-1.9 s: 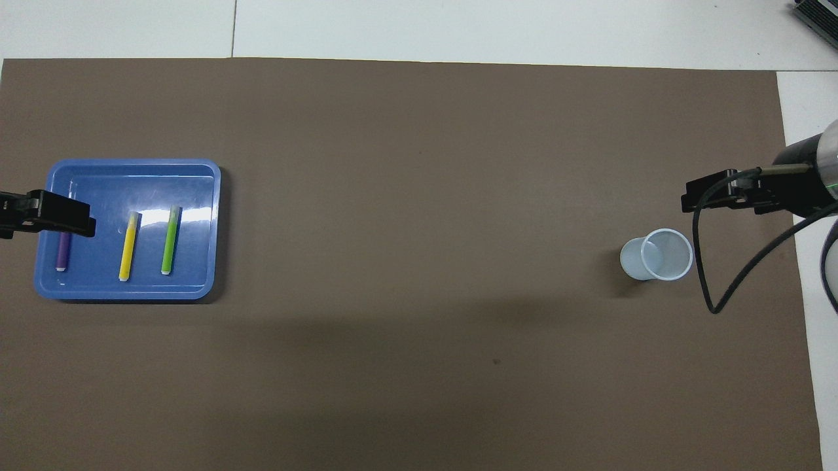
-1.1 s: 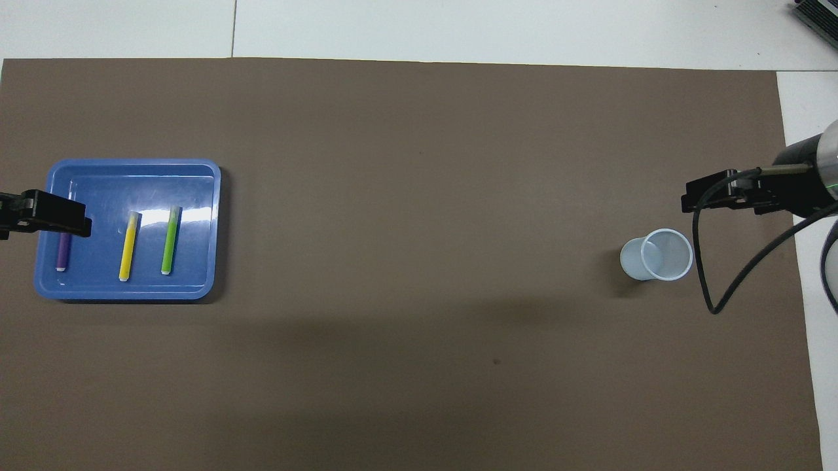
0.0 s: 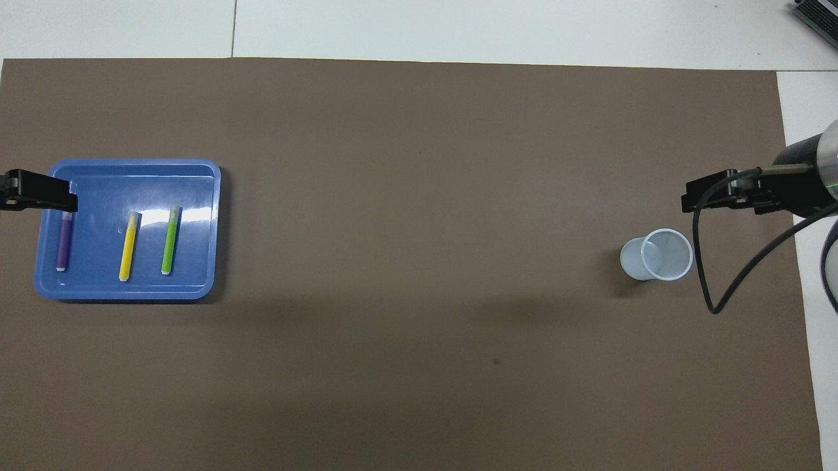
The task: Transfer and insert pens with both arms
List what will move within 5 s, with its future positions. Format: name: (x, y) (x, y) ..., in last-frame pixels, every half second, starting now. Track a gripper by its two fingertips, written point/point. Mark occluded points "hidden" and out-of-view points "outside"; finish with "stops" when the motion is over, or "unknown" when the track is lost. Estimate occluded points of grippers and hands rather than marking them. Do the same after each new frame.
green pen: (170, 241) (170, 241) (170, 241) (170, 241) (170, 241) (170, 241) (170, 241) (170, 241) (168, 243) (157, 236) (147, 221)
robot's left gripper: (73, 205)/(2, 213) (82, 212)/(17, 219) (122, 218)/(65, 224) (146, 229)/(93, 234) (173, 230)/(124, 234) (191, 223)/(145, 226) (195, 221)/(154, 224) (188, 222)/(166, 224) (180, 225)/(172, 225) (161, 217)/(152, 219) (147, 201)/(137, 205)

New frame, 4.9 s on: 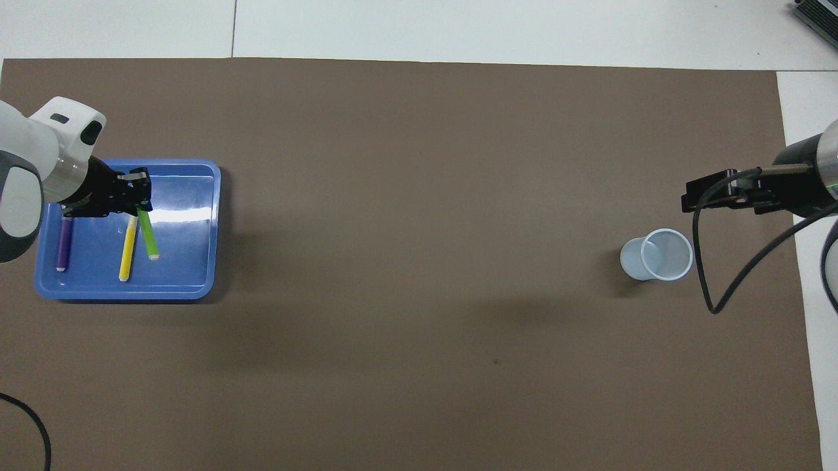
green pen: (145, 224) (154, 204) (174, 203) (206, 230) (221, 242) (231, 248) (237, 254) (240, 257) stops
robot's left gripper: (146, 204)/(137, 208) (146, 182)/(139, 191) (155, 185)/(151, 196) (198, 222)/(194, 234) (207, 237)/(204, 249) (219, 239)/(216, 252) (223, 245)/(221, 258) (227, 247)/(225, 260) stops
robot's right gripper: (756, 206)/(687, 204) (756, 206)/(687, 204) (756, 206)/(687, 204) (734, 216)/(664, 220) (690, 205)/(626, 216) (541, 212)/(485, 199) (456, 237)/(403, 204) (354, 258)/(301, 217) (301, 286)/(246, 246) (283, 274)/(248, 248) (273, 271)/(244, 251)

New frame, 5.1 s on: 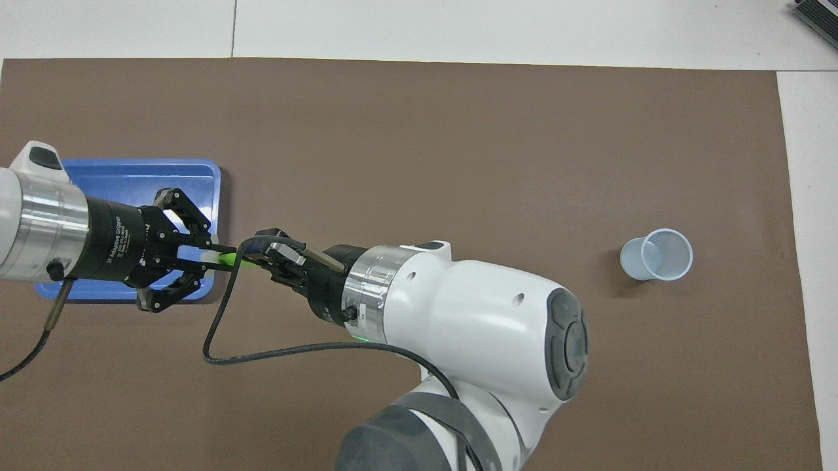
green pen: (242, 260) (243, 259) (245, 259) (280, 256) (395, 256) (551, 259) hidden hidden hidden (653, 258) (653, 258)
robot's left gripper: (229, 251)/(227, 264) (231, 252)/(229, 265) (231, 242)/(226, 274) (222, 221)/(212, 286) (183, 246)/(154, 291) (156, 276)/(114, 293) (144, 258)/(100, 261) (136, 242)/(94, 238) (141, 232)/(103, 227) (143, 227)/(105, 222) (145, 233)/(117, 229)
robot's right gripper: (272, 270)/(244, 250) (262, 263)/(252, 256) (263, 262)/(253, 255) (286, 259)/(275, 254) (396, 248)/(385, 248) (557, 249)/(548, 254) (669, 230)/(662, 238) (666, 237)/(660, 245) (674, 240)/(668, 248) (685, 232)/(661, 261) (678, 217)/(647, 261)

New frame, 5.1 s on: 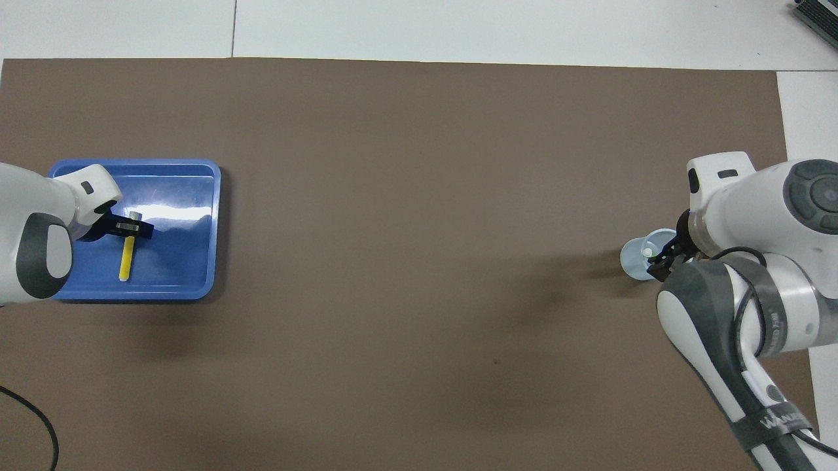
yellow pen: (130, 246) (125, 247) (109, 240) (129, 225) (154, 214) (176, 217) (204, 237) (226, 264) (238, 278) (247, 289) (247, 289)
robot's left gripper: (140, 233)/(120, 230) (132, 235)/(124, 234) (116, 224)/(107, 225) (125, 205)/(117, 209) (150, 195)/(144, 203) (166, 199)/(162, 211) (212, 232)/(209, 244) (221, 258)/(219, 270) (238, 276)/(236, 289) stops
robot's right gripper: (670, 216)/(639, 260) (660, 229)/(622, 266) (644, 244)/(602, 272) (624, 258)/(579, 274) (615, 264)/(569, 275) (602, 268)/(555, 276) (553, 279)/(506, 276) (508, 274)/(461, 253) (429, 297)/(377, 266) (327, 336)/(268, 300) (300, 327)/(241, 291)

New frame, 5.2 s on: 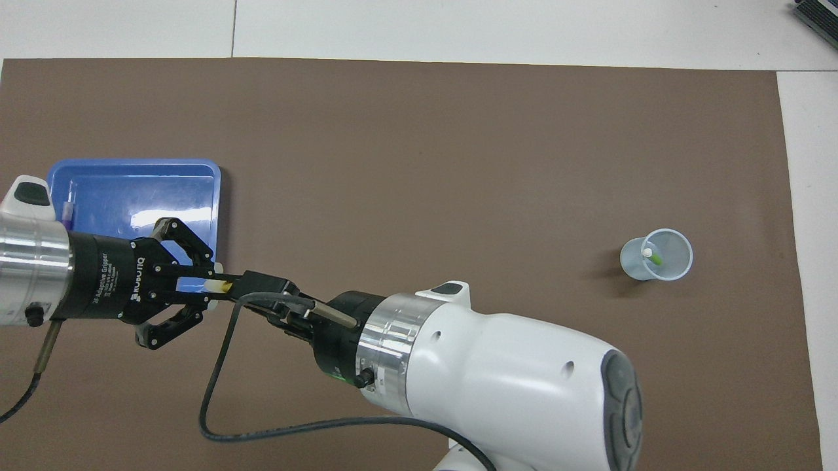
yellow pen: (246, 289) (246, 289) (246, 290) (242, 292) (242, 293) (243, 293) (290, 294) (386, 296) (537, 286) hidden (664, 258)
robot's left gripper: (235, 280)/(233, 293) (235, 280)/(233, 294) (234, 281)/(232, 294) (233, 283)/(231, 297) (233, 285)/(230, 299) (233, 280)/(229, 304) (215, 250)/(201, 326) (157, 260)/(126, 320) (120, 278)/(73, 314) (110, 262)/(60, 281) (107, 249)/(57, 256)
robot's right gripper: (288, 324)/(234, 291) (268, 310)/(241, 296) (261, 306)/(247, 298) (273, 307)/(242, 290) (262, 301)/(251, 294) (263, 301)/(251, 294) (294, 301)/(283, 296) (436, 296)/(425, 297) (595, 280)/(585, 285) (689, 256)/(680, 264) (684, 246)/(677, 255)

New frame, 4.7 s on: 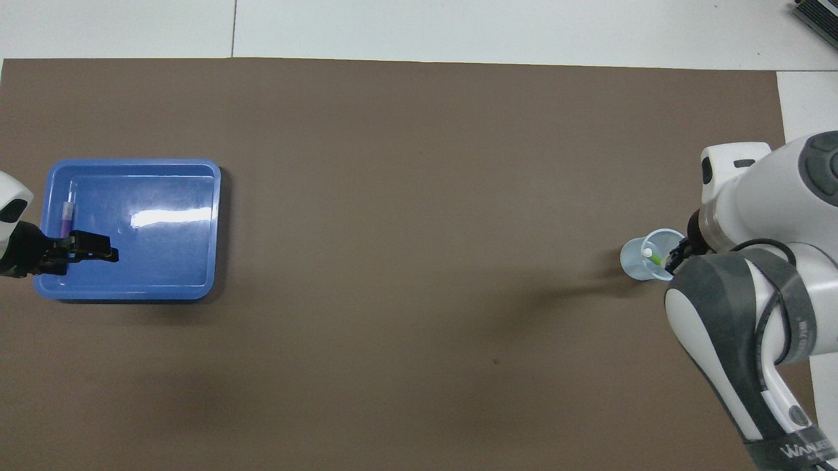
robot's left gripper: (112, 255)/(62, 268) (106, 244)/(56, 248) (97, 230)/(48, 232) (94, 223)/(45, 222) (98, 220)/(51, 219) (99, 218)/(52, 217) (116, 207)/(71, 212) (120, 204)/(79, 210) (106, 212)/(65, 211) (107, 224)/(70, 222) (99, 217)/(60, 213)
robot's right gripper: (685, 247)/(677, 255) (680, 244)/(673, 252) (688, 236)/(667, 261) (670, 223)/(636, 267) (637, 238)/(597, 274) (577, 266)/(530, 268) (521, 278)/(477, 259) (463, 290)/(418, 266) (409, 292)/(363, 263) stops

